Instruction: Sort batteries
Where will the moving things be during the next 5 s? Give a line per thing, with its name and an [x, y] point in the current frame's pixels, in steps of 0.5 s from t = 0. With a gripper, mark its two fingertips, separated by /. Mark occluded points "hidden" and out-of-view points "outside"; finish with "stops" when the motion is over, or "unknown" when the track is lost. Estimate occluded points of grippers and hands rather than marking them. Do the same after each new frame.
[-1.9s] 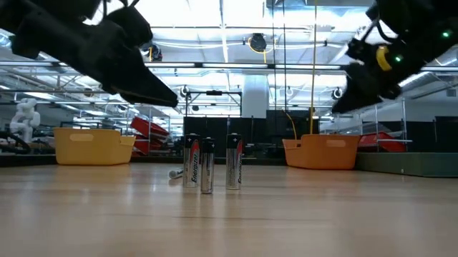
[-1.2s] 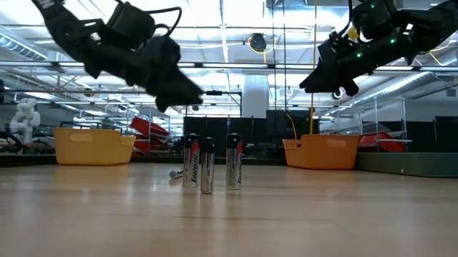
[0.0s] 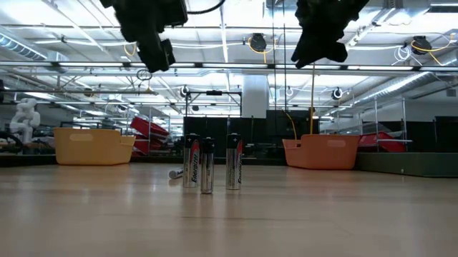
silver and black battery: [208, 166] [208, 166] [208, 166] [208, 166] [208, 166] [215, 171] [238, 191] stops
silver and black battery: [203, 159] [203, 159] [203, 159] [203, 159] [203, 160] [200, 156] [200, 133] hidden hidden hidden hidden
robot's left gripper: [166, 71]/[158, 55] [188, 104]/[175, 93] [201, 132]/[184, 125] [203, 150]/[186, 145] [206, 173]/[189, 171] [205, 183]/[202, 183] [216, 137]/[216, 136] [149, 129]/[151, 129] [111, 135]/[121, 135] [148, 89]/[156, 84] [163, 65]/[164, 52]
robot's right gripper: [293, 61]/[296, 67] [294, 50]/[297, 57] [299, 52]/[302, 58] [299, 52]/[303, 59] [299, 52]/[303, 59] [301, 54]/[304, 60] [300, 55]/[304, 61] [298, 54]/[301, 60] [292, 48]/[296, 54] [299, 21]/[299, 34] [231, 43]/[239, 58]

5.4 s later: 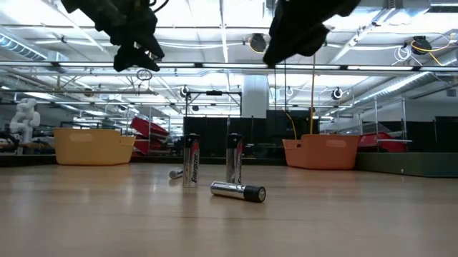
silver and black battery: [234, 161] [234, 161] [235, 161] [234, 161] [234, 160] [261, 152] [293, 141] [312, 129] hidden hidden hidden
robot's left gripper: [159, 70]/[163, 57] [158, 70]/[164, 57] [158, 69]/[164, 56] [158, 70]/[164, 57] [158, 70]/[164, 57] [158, 69]/[163, 55] [158, 68]/[163, 54] [158, 68]/[163, 55] [152, 56]/[150, 34] [154, 50]/[151, 35] [155, 48]/[152, 34]
robot's right gripper: [274, 49]/[268, 62] [249, 117]/[247, 124] [225, 143]/[230, 146] [229, 153]/[233, 155] [230, 176]/[231, 176] [250, 173]/[250, 172] [295, 139]/[295, 139] [313, 133]/[317, 133] [298, 95]/[305, 101] [303, 45]/[309, 55] [333, 104]/[340, 109]

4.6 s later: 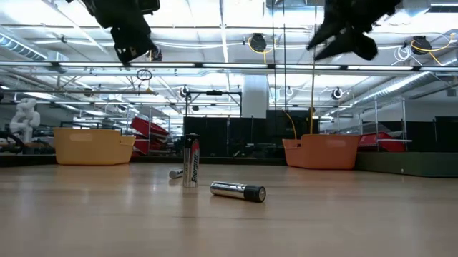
robot's left gripper: [153, 49]/[149, 35] [155, 49]/[152, 34] [163, 55]/[167, 41] [167, 57]/[169, 45] [166, 56]/[168, 44] [166, 56]/[168, 44] [166, 56]/[168, 43] [166, 54]/[166, 41] [160, 57]/[161, 43] stops
robot's right gripper: [308, 52]/[315, 61] [334, 116]/[341, 119] [331, 111]/[333, 117] [313, 135]/[313, 136] [317, 150]/[314, 151] [320, 154]/[315, 156] [321, 156]/[314, 157] [320, 163]/[312, 163] [327, 172]/[319, 172] [319, 173]/[318, 173] [312, 156]/[311, 156]

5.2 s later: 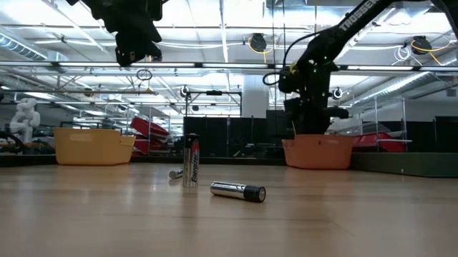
silver and black battery: hidden [268, 100] [233, 78] [224, 72] [221, 70] [212, 77] [133, 104] hidden hidden hidden hidden
robot's left gripper: [160, 56]/[160, 43] [186, 60]/[187, 55] [207, 74]/[210, 66] [218, 70]/[222, 62] [220, 66]/[222, 62] [214, 74]/[215, 71] [138, 104]/[141, 103] [106, 115]/[120, 113] [155, 69]/[160, 59] [166, 76]/[169, 60] [157, 139]/[184, 123]
robot's right gripper: [311, 149]/[311, 148] [272, 105]/[271, 105] [236, 83]/[236, 84] [226, 76]/[225, 76] [220, 69]/[220, 70] [217, 62]/[218, 70] [232, 82]/[235, 91] [235, 78]/[237, 90] [291, 80]/[269, 91] [291, 85]/[265, 96] [307, 110]/[288, 113]

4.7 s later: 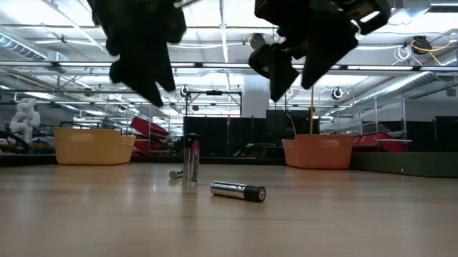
silver and black battery: [179, 173] [179, 173] [179, 173] [165, 172] [157, 172] [156, 172] [156, 172] [155, 173] [145, 153] [131, 116] [93, 118]
robot's left gripper: [162, 106]/[173, 90] [156, 154]/[188, 141] [152, 178]/[185, 171] [133, 181]/[149, 182] [134, 160]/[142, 161] [155, 146]/[168, 145] [152, 174]/[159, 180] [154, 177]/[154, 178] [146, 153]/[147, 153] [131, 116]/[132, 116] [92, 120]/[94, 120]
robot's right gripper: [302, 87]/[275, 99] [314, 101]/[295, 106] [313, 56]/[302, 62] [313, 54]/[303, 59] [309, 52]/[300, 57] [304, 48]/[296, 54] [305, 49]/[297, 54] [305, 49]/[297, 54] [304, 50]/[296, 55] [289, 52]/[284, 57] [273, 41]/[269, 48]

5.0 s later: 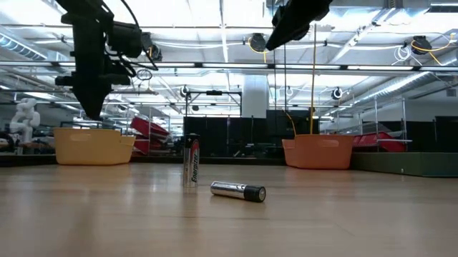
silver and black battery: [191, 161] [191, 161] [191, 161] [191, 161] [191, 161] [191, 161] [186, 160] [167, 151] [108, 111] [88, 109] hidden
robot's left gripper: [92, 120]/[94, 120] [97, 117]/[103, 117] [138, 76]/[143, 71] [151, 69]/[158, 59] [175, 100]/[183, 68] [205, 129]/[215, 118] [202, 155]/[209, 152] [171, 155]/[173, 155] [113, 112]/[115, 112] [90, 108]/[96, 110] [148, 70]/[152, 62]
robot's right gripper: [273, 41]/[269, 48] [273, 35]/[268, 44] [298, 30]/[282, 45] [266, 97]/[247, 109] [284, 56]/[274, 69] [307, 63]/[297, 75] [309, 65]/[299, 76] [307, 66]/[297, 77] [294, 71]/[289, 80] [277, 63]/[273, 73] [295, 63]/[289, 73]

